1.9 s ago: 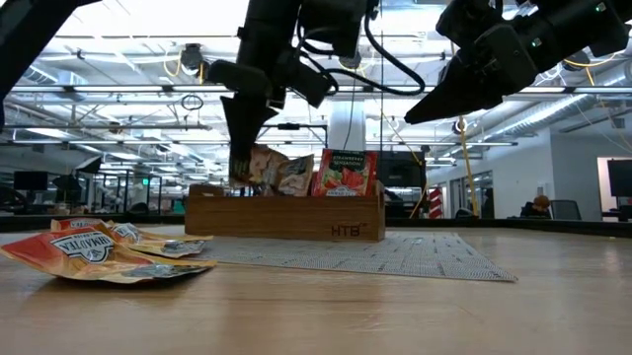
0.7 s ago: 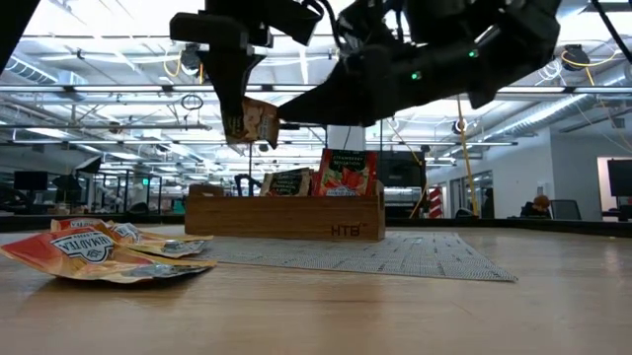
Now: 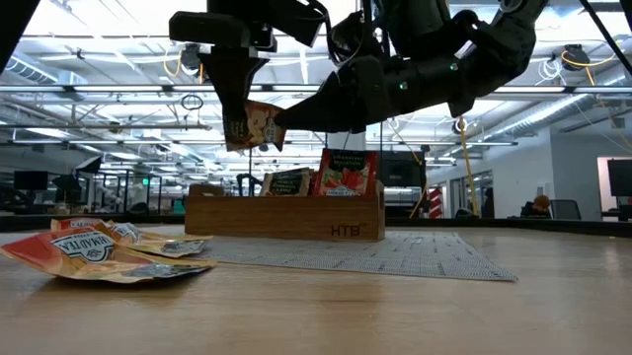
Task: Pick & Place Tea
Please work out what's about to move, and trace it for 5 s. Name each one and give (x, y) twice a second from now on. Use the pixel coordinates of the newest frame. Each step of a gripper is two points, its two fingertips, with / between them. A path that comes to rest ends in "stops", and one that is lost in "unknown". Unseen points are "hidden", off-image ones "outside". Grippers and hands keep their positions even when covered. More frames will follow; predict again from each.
beige tea packet: (256, 126) (256, 115) (270, 67) (308, 2) (303, 4) (301, 6) (267, 63) (270, 118) (274, 174) (278, 183) (283, 184)
robot's left gripper: (233, 121)/(233, 121) (228, 96)/(226, 96) outside (283, 10)/(295, 3) outside outside (267, 53)/(267, 53) (284, 137)/(284, 137) (279, 162)/(279, 162) (283, 178)/(283, 178) (282, 181)/(279, 183)
robot's right gripper: (271, 123)/(272, 124) (277, 140)/(277, 140) (306, 36)/(306, 36) outside (328, 5)/(328, 5) (327, 7)/(327, 7) (325, 20)/(324, 25) (342, 20)/(340, 27) (341, 30)/(339, 36) stops

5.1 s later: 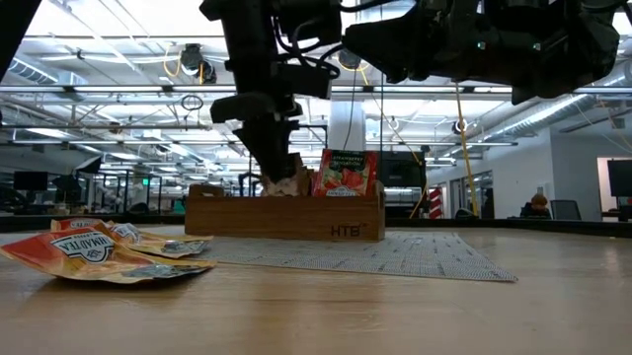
beige tea packet: (284, 183) (288, 184) (288, 184) (288, 186) (282, 188) (274, 190) stops
robot's left gripper: (283, 179)/(278, 182) (286, 144)/(283, 156) (286, 165)/(285, 166) (287, 190)/(286, 191) (269, 210)/(269, 210) (270, 198)/(269, 199) (297, 134)/(296, 134) outside outside (195, 10)/(194, 9) (195, 10)/(194, 9)
robot's right gripper: (341, 33)/(338, 39) (341, 32)/(338, 38) (341, 34)/(338, 40) (341, 39)/(338, 45) (341, 32)/(338, 39) (341, 34)/(338, 40) (337, 74)/(338, 80) (376, 155)/(377, 154) (359, 150)/(363, 151) (327, 194)/(329, 191) (333, 236)/(333, 233)

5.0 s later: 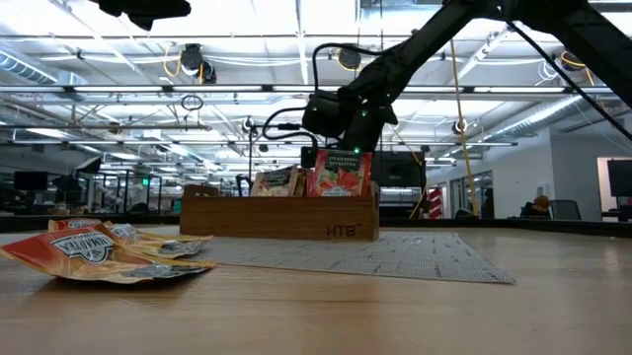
orange tea packet: (148, 242) (148, 242) (148, 242) (148, 242) (151, 241) (171, 241) (191, 240) stops
orange tea packet: (81, 231) (81, 231) (81, 231) (81, 231) (82, 231) (94, 230) (105, 230) stops
robot's right gripper: (333, 236)/(333, 233) (336, 236)/(336, 235) (335, 192)/(335, 192) (340, 201)/(339, 201) (337, 234)/(330, 227) (348, 235)/(346, 232) (350, 225)/(350, 225) (330, 202)/(329, 201) (328, 209)/(328, 205) (319, 209)/(326, 205) (318, 228)/(325, 226)

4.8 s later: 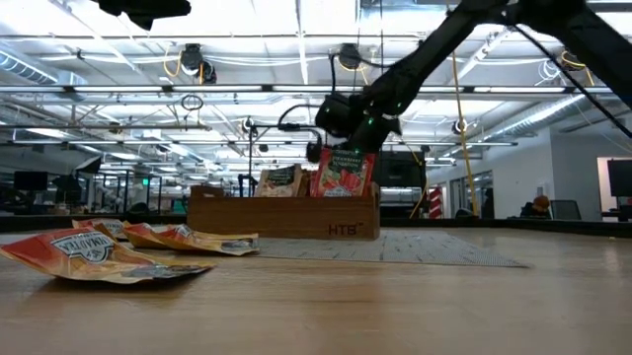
beige tea packet: (278, 188) (280, 190) (288, 190) stops
beige tea packet: hidden hidden hidden (327, 156) (313, 112) (309, 107) (305, 82) (306, 91) stops
wooden tea box: (283, 215) (285, 215) (294, 214) stops
orange tea packet: (191, 240) (199, 239) (211, 237) stops
orange tea packet: (105, 230) (112, 230) (128, 229) stops
robot's left gripper: (195, 9)/(194, 8) (194, 8)/(193, 6) (194, 8)/(193, 6) (194, 8)/(193, 6) (194, 8)/(193, 6) outside (260, 47)/(260, 46) (285, 67)/(285, 66) (288, 53)/(289, 51) (287, 71)/(290, 63) (301, 99)/(308, 69)
robot's right gripper: (315, 219)/(322, 218) (325, 235)/(329, 232) (338, 233)/(338, 233) (327, 176)/(327, 176) (307, 122)/(307, 122) (303, 116)/(303, 116) (297, 89)/(297, 88) (298, 98)/(298, 97) stops

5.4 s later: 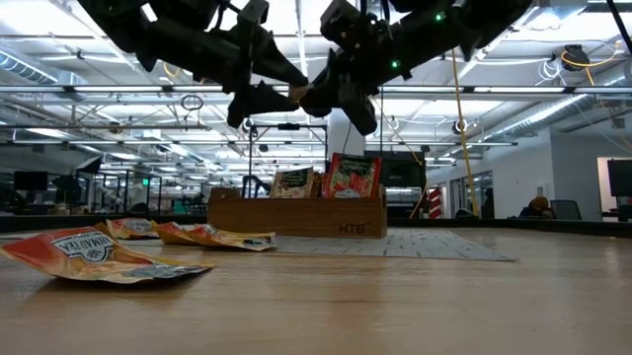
beige tea packet: (308, 97) (300, 101) (292, 95) (278, 65) (269, 43) (268, 43) (268, 43) (292, 85) (299, 118) (300, 147) (297, 168)
robot's left gripper: (303, 105)/(310, 81) (304, 92)/(304, 90) (289, 81)/(290, 80) (262, 32)/(262, 31) (259, 30)/(258, 29) (259, 31)/(258, 30) (259, 32)/(259, 31) (250, 50)/(255, 41) (241, 53)/(253, 40) (243, 59)/(254, 48) (244, 62)/(254, 51)
robot's right gripper: (299, 100)/(299, 100) (298, 104)/(299, 100) (308, 116)/(311, 108) (310, 110)/(313, 108) (298, 40)/(296, 46) (283, 35)/(281, 42) (277, 33)/(277, 34) (296, 92)/(296, 92) (297, 138)/(297, 138) (306, 165)/(306, 165) (300, 161)/(300, 161)

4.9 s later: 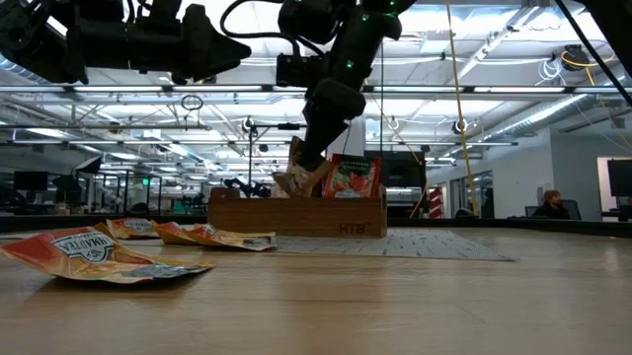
robot's left gripper: (244, 60)/(254, 49) (253, 102)/(261, 92) (271, 125)/(265, 120) (299, 143)/(293, 141) (296, 147)/(293, 147) (297, 153)/(295, 152) (303, 147)/(301, 145) (300, 149)/(300, 149) (301, 146)/(301, 146) (294, 144)/(294, 144) (306, 167)/(306, 167)
robot's right gripper: (305, 164)/(305, 164) (302, 168)/(302, 168) (302, 169)/(302, 169) (301, 169)/(301, 169) (298, 167)/(298, 167) (298, 166)/(298, 166) (297, 165)/(297, 165) (295, 166)/(295, 166) (298, 138)/(300, 140) (307, 74)/(310, 76) (310, 74)/(313, 76)

